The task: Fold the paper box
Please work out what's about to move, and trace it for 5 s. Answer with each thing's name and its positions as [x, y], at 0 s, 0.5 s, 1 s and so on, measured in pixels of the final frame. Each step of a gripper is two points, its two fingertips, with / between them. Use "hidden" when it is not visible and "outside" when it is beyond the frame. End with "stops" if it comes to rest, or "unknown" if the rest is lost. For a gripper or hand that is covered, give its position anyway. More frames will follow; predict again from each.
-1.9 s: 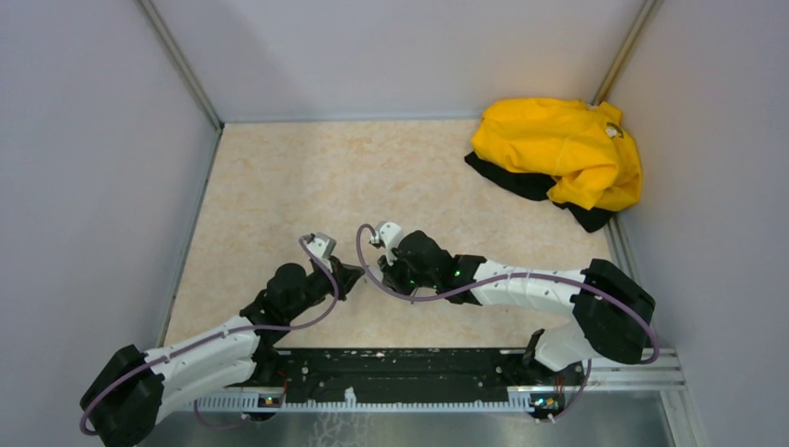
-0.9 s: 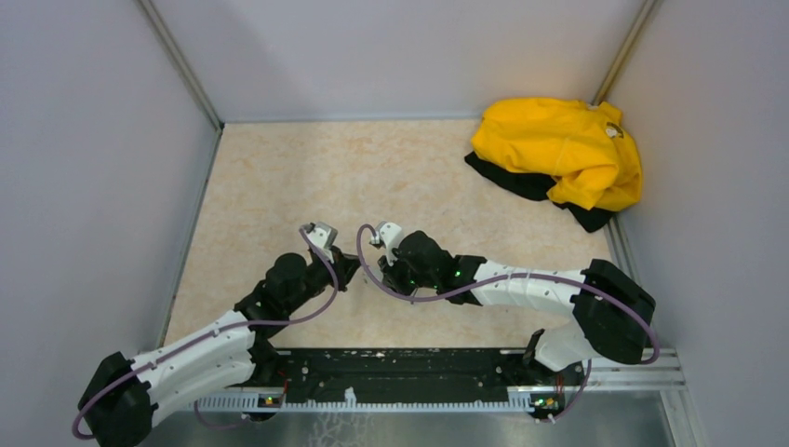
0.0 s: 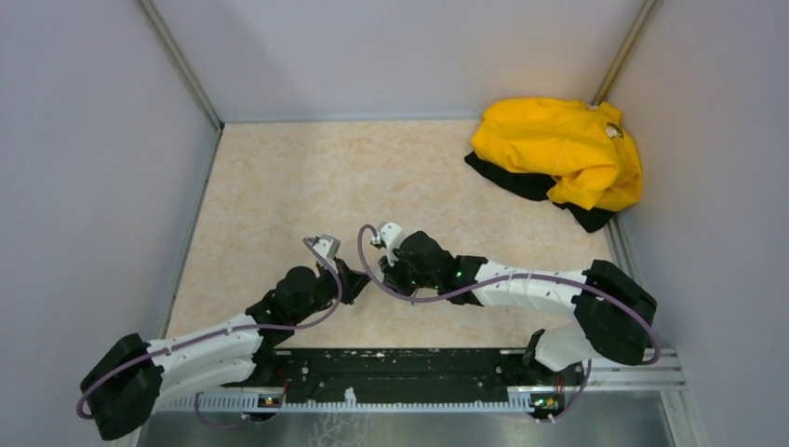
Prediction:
white paper box: [391, 284] [410, 288] [412, 288] stops
robot's left gripper: [371, 275]/[371, 275] [367, 279]/[367, 279] [380, 259]/[380, 259] [388, 260]/[388, 260] [395, 266]/[395, 266] [396, 275]/[396, 275] [395, 278]/[395, 278] [383, 218]/[412, 233] [366, 246]/[387, 247] [368, 250]/[376, 248] [366, 265]/[367, 265]
robot's right gripper: [386, 282]/[387, 280] [406, 288]/[410, 283] [423, 283]/[423, 282] [439, 286]/[440, 285] [439, 286]/[440, 285] [436, 288]/[437, 288] [428, 288]/[431, 287] [418, 259]/[443, 247] [443, 253]/[469, 260] [455, 284]/[455, 284] [455, 303]/[456, 303]

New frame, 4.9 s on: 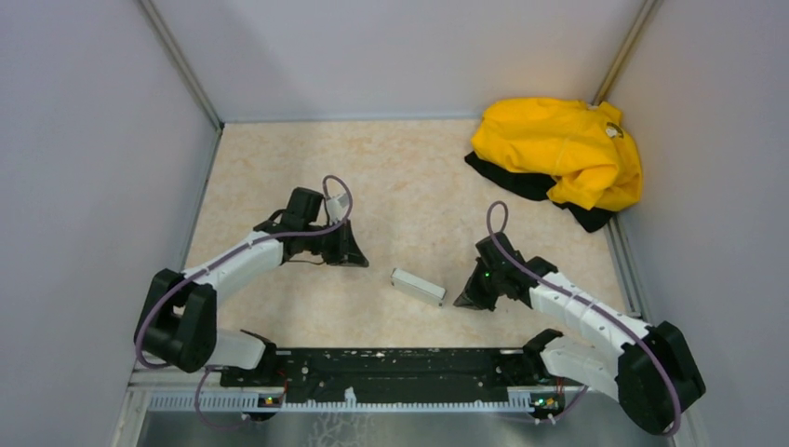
white paper box: [418, 286] [416, 285] [398, 278] [398, 278] [397, 290] [396, 302] [396, 306] [395, 307] [396, 302] [404, 277] [404, 270]
robot's left gripper: [367, 263]/[368, 263] [367, 273]/[368, 273] [368, 274]/[369, 273] [363, 254]/[367, 254] [369, 247]/[373, 247] [367, 279]/[371, 280] [353, 299]/[378, 302] [351, 322]/[379, 325] [363, 310]/[392, 314] [374, 278]/[404, 279] [363, 296]/[392, 298]
robot's right gripper: [456, 302]/[457, 303] [447, 298]/[447, 299] [429, 276]/[429, 277] [428, 257]/[430, 258] [414, 261]/[417, 261] [422, 296]/[425, 295] [422, 316]/[441, 310] [416, 324]/[435, 315] [414, 316]/[427, 311] [417, 290]/[430, 288] [417, 283]/[437, 279]

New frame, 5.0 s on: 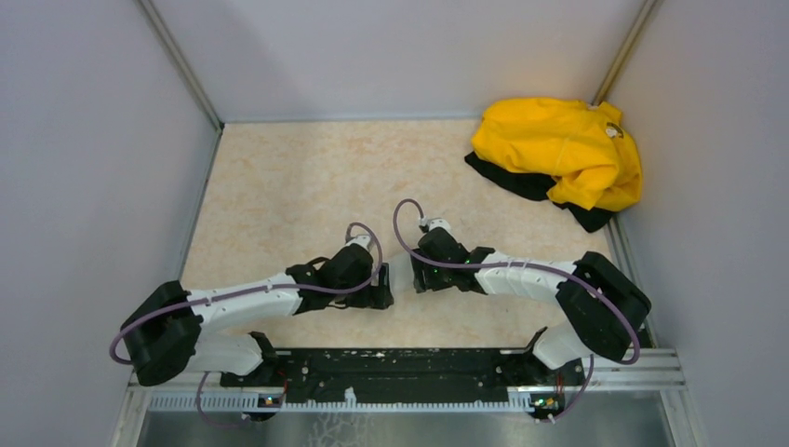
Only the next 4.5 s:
white paper box: [404, 269] [407, 262] [402, 250] [396, 241] [396, 237] stops
robot's left gripper: [363, 298]/[392, 300] [382, 289]/[408, 290] [372, 268]/[393, 266] [362, 248]/[384, 245] [347, 245]/[378, 245] [298, 210]/[333, 211] [283, 217]/[315, 220] [287, 207]/[318, 213] [276, 213]/[307, 217] [275, 211]/[306, 214]
robot's right gripper: [416, 283]/[437, 278] [425, 284]/[443, 278] [421, 270]/[436, 265] [411, 256]/[426, 252] [411, 237]/[432, 232] [496, 225]/[534, 229] [518, 231]/[555, 240] [525, 221]/[561, 231] [510, 215]/[546, 218] [508, 216]/[544, 218]

